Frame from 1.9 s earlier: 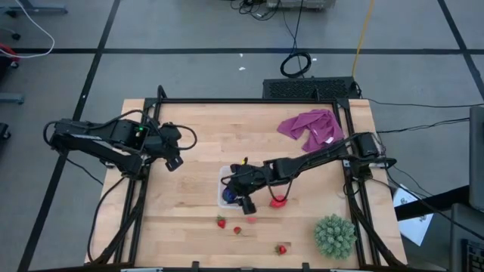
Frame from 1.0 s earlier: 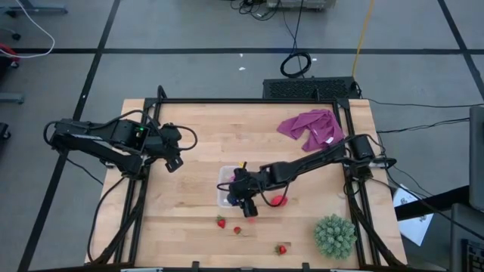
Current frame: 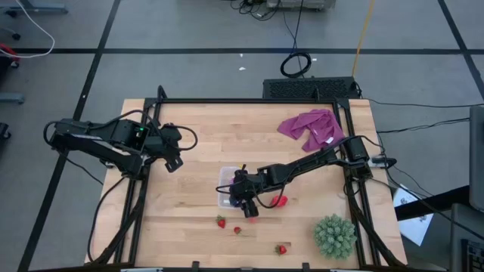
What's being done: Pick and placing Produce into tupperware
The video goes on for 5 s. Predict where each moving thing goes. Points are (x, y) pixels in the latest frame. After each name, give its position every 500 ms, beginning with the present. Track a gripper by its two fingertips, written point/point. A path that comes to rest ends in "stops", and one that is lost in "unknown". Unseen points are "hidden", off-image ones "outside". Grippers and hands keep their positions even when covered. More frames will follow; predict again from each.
robot's right gripper: (235, 206)/(232, 194) (233, 205)/(230, 192) (239, 196)/(236, 182) (267, 191)/(268, 178) (283, 190)/(284, 177) (290, 178)/(292, 165) (292, 180)/(296, 168) (291, 178)/(295, 167) (291, 178)/(295, 167) stops

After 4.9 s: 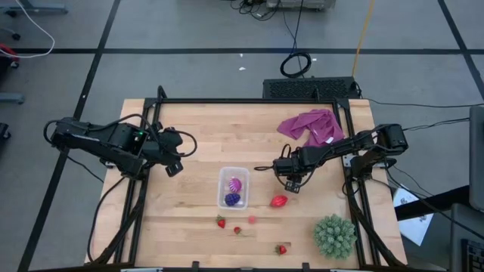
small pink fruit: hidden hidden hidden (250, 187) (243, 181) stops
robot's right gripper: (292, 175)/(294, 170) (290, 174)/(292, 170) (270, 175)/(271, 170) (249, 189)/(249, 184) (240, 183)/(241, 177) (241, 184)/(241, 179) (240, 184)/(241, 179) (241, 186)/(241, 181) (240, 188)/(240, 179) (238, 187)/(238, 178) (265, 194)/(265, 185)

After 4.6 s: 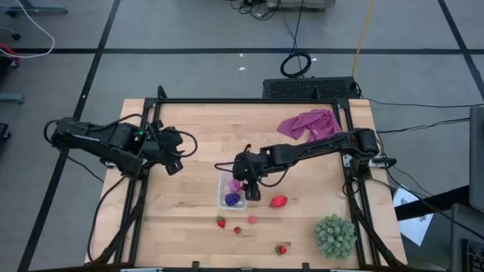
robot's left gripper: (179, 139)/(184, 151) (185, 154)/(189, 166) (199, 187)/(201, 200) (204, 199)/(210, 209) (210, 208)/(217, 217) (212, 217)/(219, 225) (218, 226)/(226, 233) (219, 224)/(227, 231) (219, 219)/(228, 226) stops
robot's right gripper: (240, 189)/(240, 179) (271, 196)/(272, 186) (285, 203)/(286, 193) (283, 193)/(283, 184) (283, 189)/(283, 179) (282, 180)/(281, 171) (287, 164)/(286, 155) (284, 161)/(284, 151) (282, 160)/(283, 150) (280, 160)/(280, 150) (278, 160)/(279, 150)

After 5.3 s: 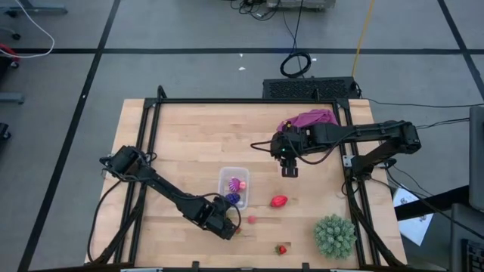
robot's left gripper: (220, 217)/(228, 224) (222, 219)/(226, 223) (225, 227)/(230, 231) (228, 224)/(233, 230) (227, 204)/(231, 211) (226, 177)/(230, 184) (227, 173)/(231, 180) (227, 175)/(231, 182) stops

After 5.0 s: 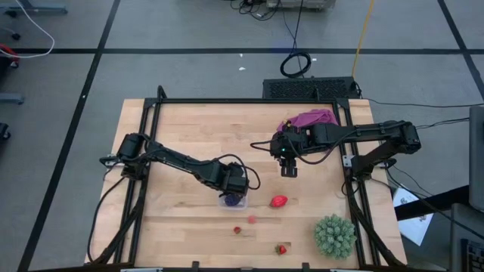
robot's left gripper: (227, 177)/(231, 184) (227, 177)/(231, 183) (229, 177)/(234, 184) (228, 176)/(234, 186) (233, 178)/(238, 187) (222, 193)/(225, 201) (209, 202)/(212, 210) (193, 187)/(196, 194) stops
robot's right gripper: (277, 159)/(278, 150) (277, 159)/(278, 150) (276, 159)/(276, 150) (276, 159)/(276, 149) (276, 159)/(276, 149) (287, 161)/(288, 152) (286, 191)/(285, 182) (280, 205)/(277, 196) (278, 201)/(277, 192) stops

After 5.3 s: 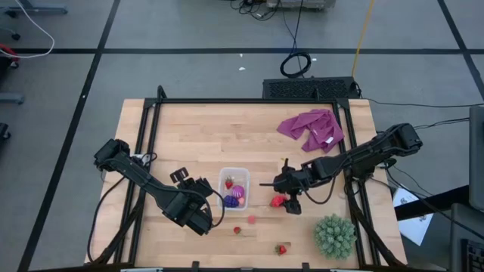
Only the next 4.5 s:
red ridged oval fruit: (278, 201) (278, 201) (278, 201) (278, 201) (277, 199) (271, 199) (259, 195) (245, 189) (231, 184) (234, 186)
robot's left gripper: (195, 183)/(199, 191) (195, 183)/(199, 191) (195, 183)/(199, 191) (195, 183)/(198, 191) (195, 183)/(198, 191) (195, 183)/(198, 191) (196, 179)/(199, 187) (190, 168)/(194, 176) stops
robot's right gripper: (279, 206)/(278, 191) (277, 208)/(276, 194) (278, 208)/(276, 194) (278, 209)/(277, 194) (278, 207)/(277, 195) (272, 205)/(271, 195) (256, 206)/(253, 194) (243, 191)/(241, 178) (230, 191)/(228, 179) (238, 194)/(237, 183)

